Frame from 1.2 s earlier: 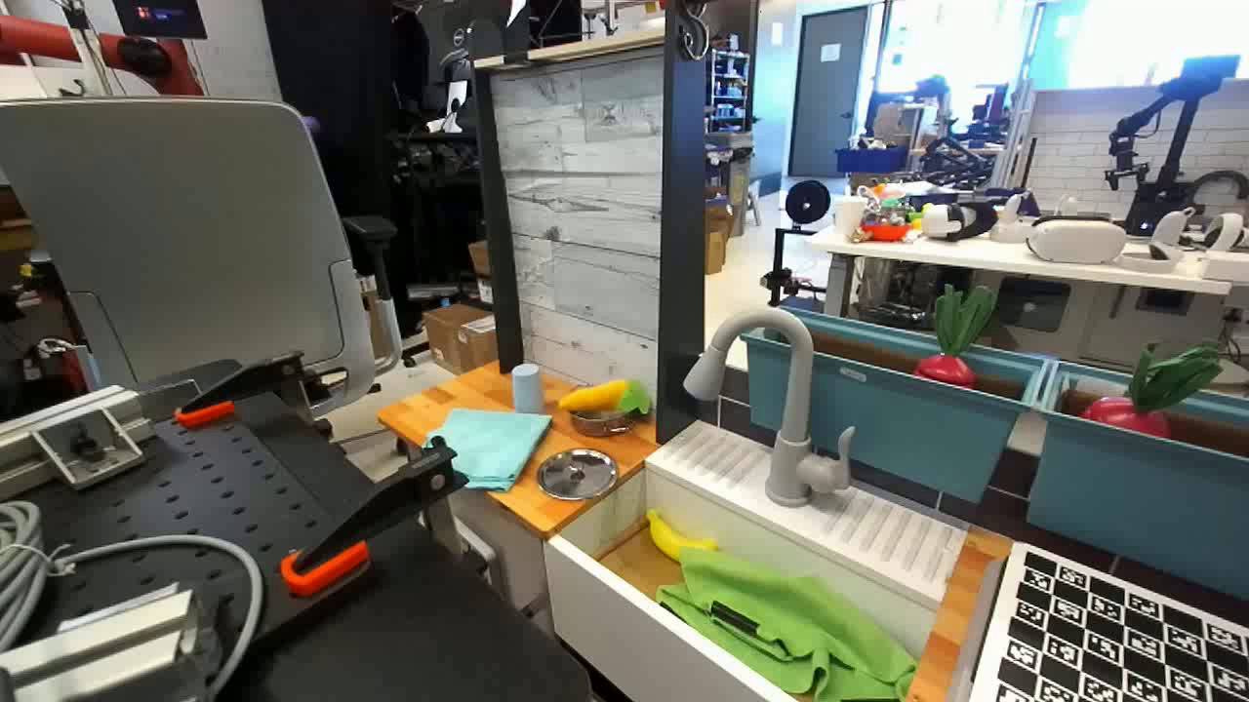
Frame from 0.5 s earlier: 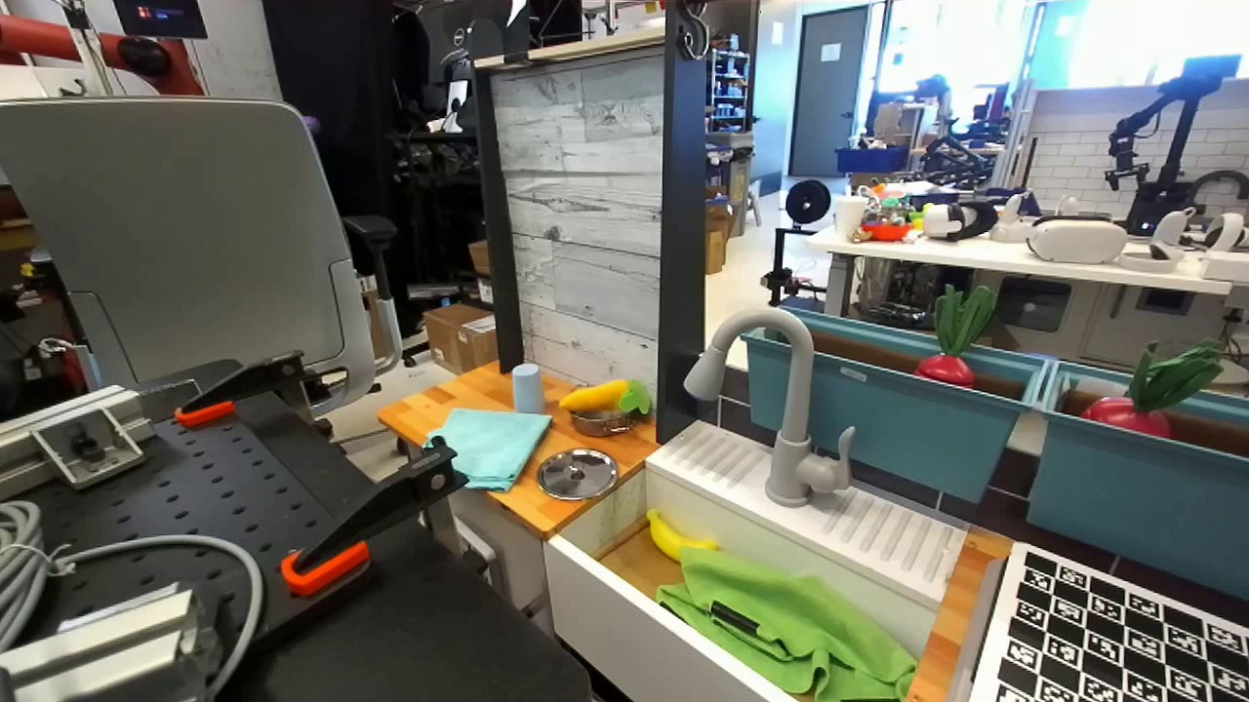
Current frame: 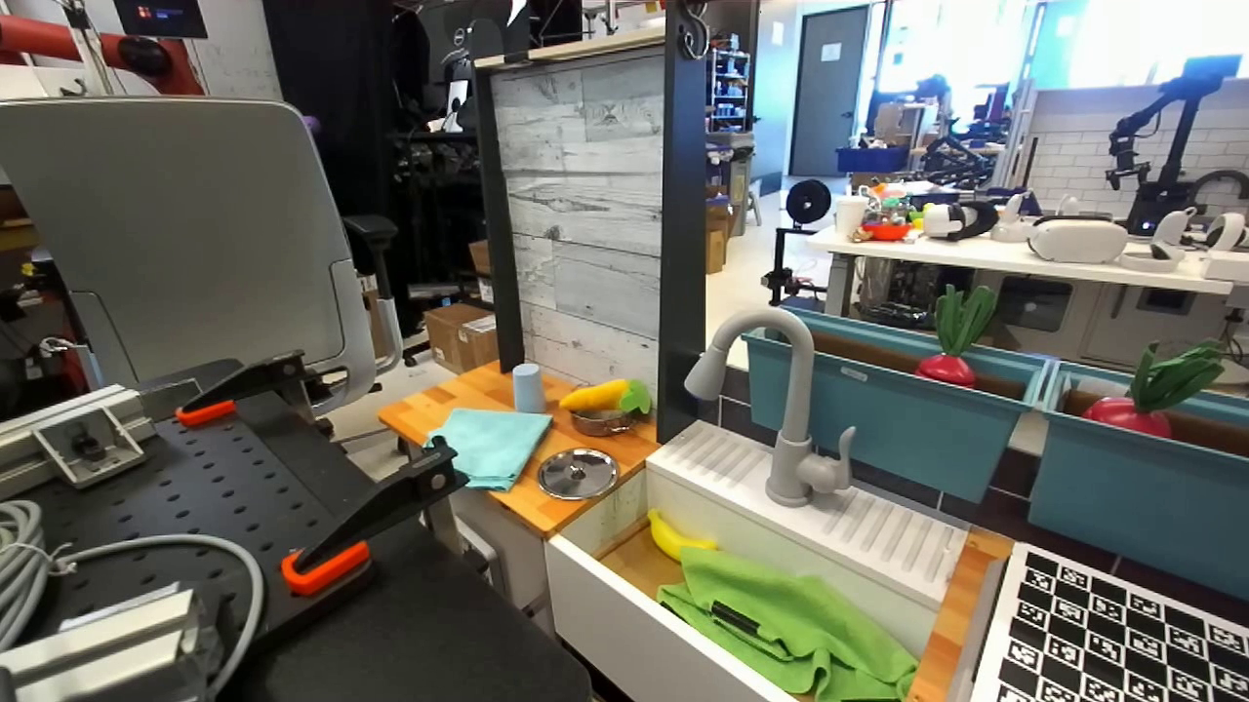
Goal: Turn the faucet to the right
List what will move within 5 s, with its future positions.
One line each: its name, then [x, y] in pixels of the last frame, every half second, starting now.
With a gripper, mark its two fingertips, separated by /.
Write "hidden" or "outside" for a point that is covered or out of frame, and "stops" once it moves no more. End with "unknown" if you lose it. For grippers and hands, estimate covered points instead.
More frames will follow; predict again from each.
gripper: outside [541, 32]/[484, 44] [617, 191]/[565, 173] [675, 261]/[626, 233] [728, 316]/[680, 282] [734, 351]/[697, 314] [728, 357]/[713, 341] [727, 359]/[715, 348] [733, 368]/[718, 357] [737, 370]/[721, 358] [764, 393]/[722, 358]

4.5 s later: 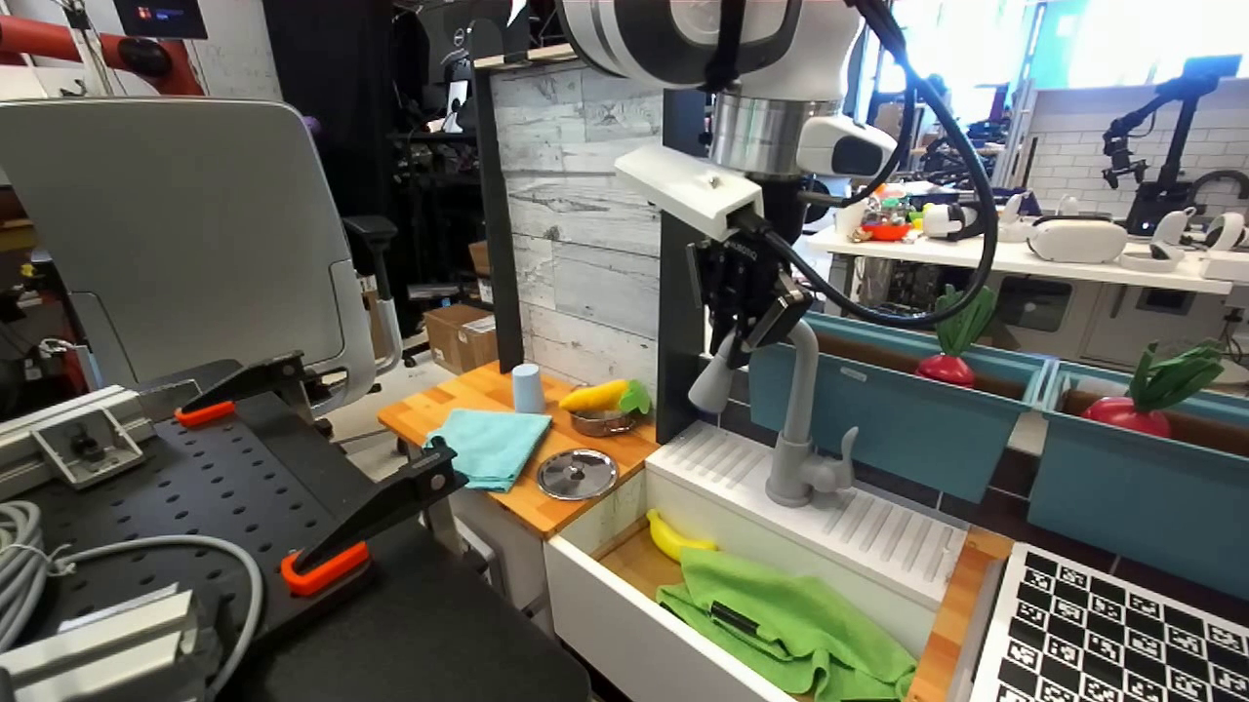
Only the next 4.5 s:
gripper: [737, 370]/[721, 358] [766, 394]/[722, 357] [784, 402]/[723, 351] [785, 402]/[724, 351] [780, 406]/[726, 353] [777, 403]/[725, 351] [790, 352]/[727, 310] [748, 275]/[679, 250] [703, 254]/[633, 235] [703, 255]/[633, 235]

